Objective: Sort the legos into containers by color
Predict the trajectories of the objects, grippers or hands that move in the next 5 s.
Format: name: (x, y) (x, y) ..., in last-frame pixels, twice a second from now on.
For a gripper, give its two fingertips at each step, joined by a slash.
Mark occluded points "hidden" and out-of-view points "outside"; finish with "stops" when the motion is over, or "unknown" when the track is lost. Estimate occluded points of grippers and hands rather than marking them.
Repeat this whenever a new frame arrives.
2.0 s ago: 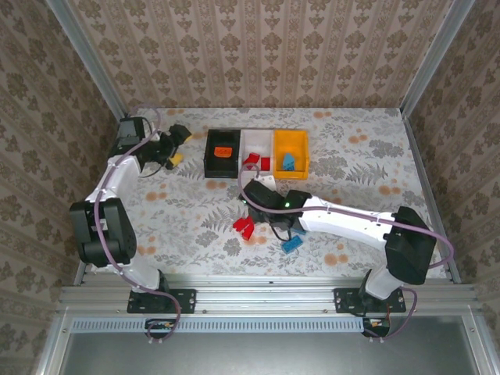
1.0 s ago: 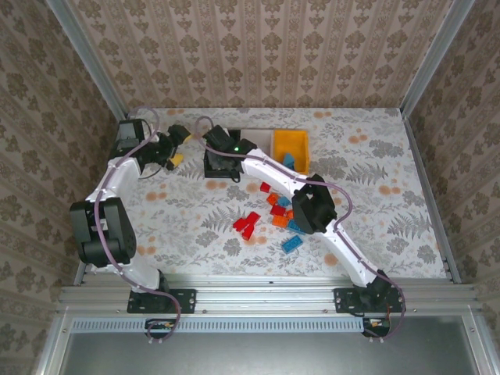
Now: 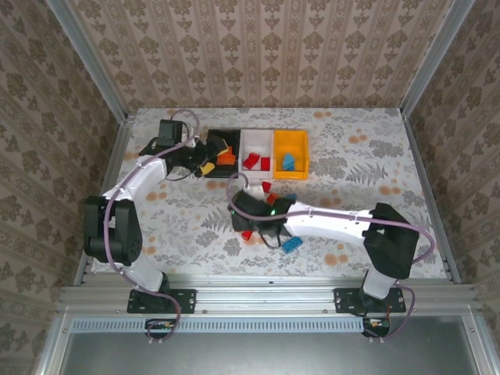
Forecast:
red lego brick: (248, 232) hidden hidden hidden hidden hidden hidden (252, 154) stops
robot's left gripper: (213, 165)/(226, 150) (232, 178)/(248, 166) (223, 174)/(238, 161) (217, 172)/(232, 158) (188, 162)/(200, 145) (189, 160)/(200, 142) (200, 161)/(212, 144) (251, 190)/(267, 179) (249, 189)/(266, 178) stops
robot's right gripper: (240, 217)/(259, 214) (239, 236)/(257, 236) (253, 230)/(265, 230) (259, 224)/(265, 224) (262, 178)/(268, 178) (255, 154)/(265, 153) (260, 162)/(275, 160) (302, 213)/(320, 214) (301, 215)/(320, 219) (307, 218)/(322, 222) (316, 220)/(324, 223)

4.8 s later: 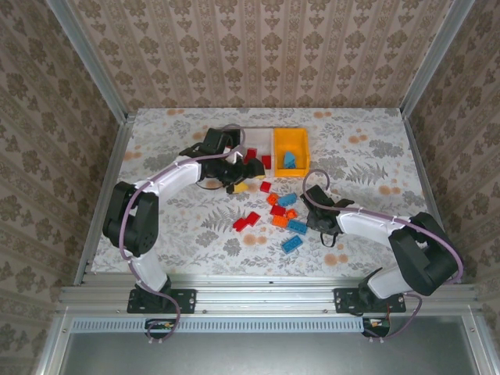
blue lego brick: (287, 200) (287, 200) (287, 200) (287, 200) (287, 200) hidden hidden hidden (308, 201) (307, 204) (307, 207)
robot's left gripper: (248, 188)/(265, 177) (238, 181)/(254, 169) (216, 171)/(230, 156) (216, 171)/(230, 156) (235, 177)/(251, 165) stops
robot's right gripper: (315, 220)/(325, 224) (308, 192)/(316, 194) (284, 148)/(292, 149) (281, 148)/(295, 148) (287, 176)/(305, 179) (276, 202)/(298, 202) (287, 198)/(307, 198) (299, 195)/(321, 196) (292, 192)/(313, 192) (297, 206)/(316, 207) (301, 203)/(308, 203)

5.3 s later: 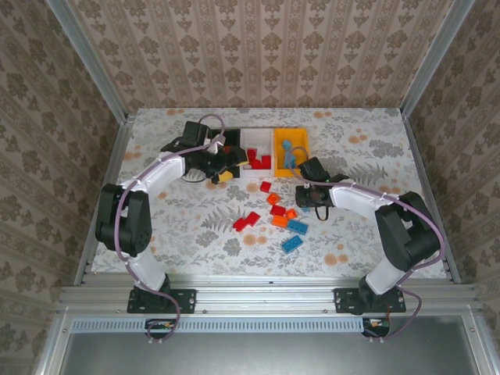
blue lego brick: (305, 204) (305, 195) hidden hidden (286, 143) stops
red lego brick: (240, 224) (240, 224) (240, 224) (240, 224) (240, 224) hidden hidden hidden hidden hidden (261, 159)
robot's left gripper: (232, 175)/(247, 163) (231, 174)/(245, 161) (220, 170)/(234, 156) (219, 170)/(233, 155) (225, 181)/(247, 177) (223, 227)/(245, 236) (228, 223)/(242, 230) (229, 222)/(237, 225) (232, 215)/(239, 218) (246, 149)/(253, 150) (255, 153)/(269, 154)
robot's right gripper: (301, 199)/(307, 199) (301, 191)/(306, 191) (280, 146)/(286, 146) (279, 140)/(291, 140) (308, 188)/(321, 191) (316, 209)/(332, 213) (312, 209)/(328, 213) (309, 206)/(325, 209) (307, 205)/(323, 208) (307, 204)/(323, 207) (305, 202)/(321, 205)

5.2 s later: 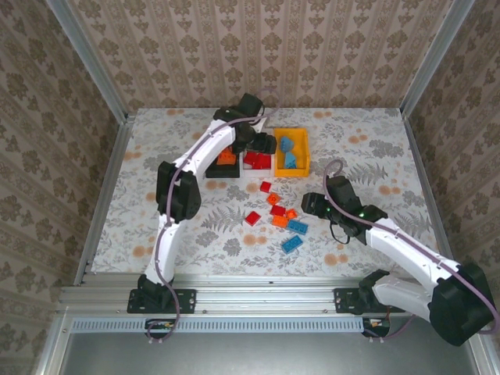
red lego brick: (252, 218) (252, 218) (252, 218) (252, 218) (250, 216) hidden (249, 151) stops
robot's left gripper: (254, 150)/(272, 152) (236, 197)/(259, 206) (244, 210)/(260, 219) (248, 215)/(259, 220) (250, 203)/(257, 206) (252, 145)/(259, 147) (247, 141)/(271, 148) (256, 186)/(274, 192) (263, 183)/(276, 187) (263, 187)/(270, 189) (265, 169)/(272, 172)

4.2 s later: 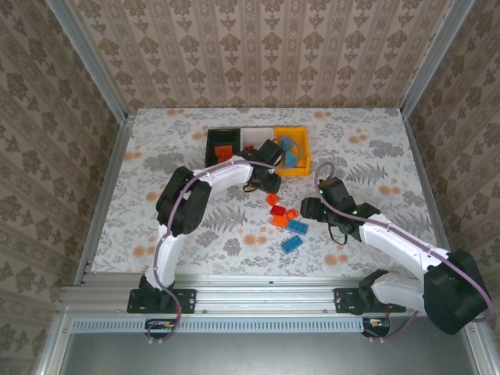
blue lego brick: (297, 227) (297, 227) (297, 227) (297, 227) (297, 227) (297, 227) (298, 228) (308, 227) (310, 227) (309, 216) (291, 155)
robot's left gripper: (264, 184)/(274, 188) (265, 186)/(272, 188) (260, 152)/(268, 154) (256, 145)/(263, 147) (254, 145)/(269, 148) (234, 153)/(260, 157) (211, 194)/(237, 195) (205, 195)/(231, 195) (200, 197)/(226, 196) (197, 202)/(222, 200) (202, 221)/(225, 215)
robot's right gripper: (305, 206)/(322, 208) (305, 205)/(322, 207) (306, 207)/(322, 209) (306, 206)/(321, 208) (306, 206)/(321, 208) (292, 223)/(312, 221) (289, 225)/(310, 219) (302, 220)/(319, 217) (303, 220)/(317, 219) (305, 206)/(312, 206) (291, 147)/(298, 146)

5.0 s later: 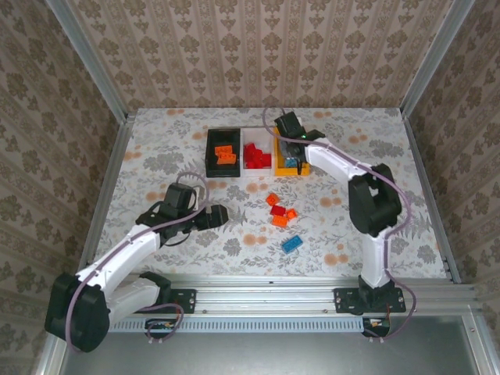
blue lego brick: (291, 245) (291, 245) (291, 245) (292, 245) (294, 246) (293, 176) hidden hidden (282, 155) stops
robot's left gripper: (202, 221)/(225, 216) (203, 220)/(226, 215) (208, 230)/(230, 224) (205, 232)/(226, 227) (204, 236)/(225, 230) (199, 236)/(221, 228) (194, 238)/(215, 229) (191, 238)/(212, 228) (186, 238)/(206, 227) (184, 240)/(204, 227) (186, 231)/(204, 215)
robot's right gripper: (291, 148)/(298, 147) (285, 147)/(302, 144) (287, 229)/(311, 231) (287, 239)/(309, 246) (293, 238)/(300, 241) (297, 164)/(305, 166) (280, 143)/(296, 144) (265, 204)/(287, 206) (272, 221)/(290, 223) (271, 223)/(283, 223) (229, 182)/(241, 180)

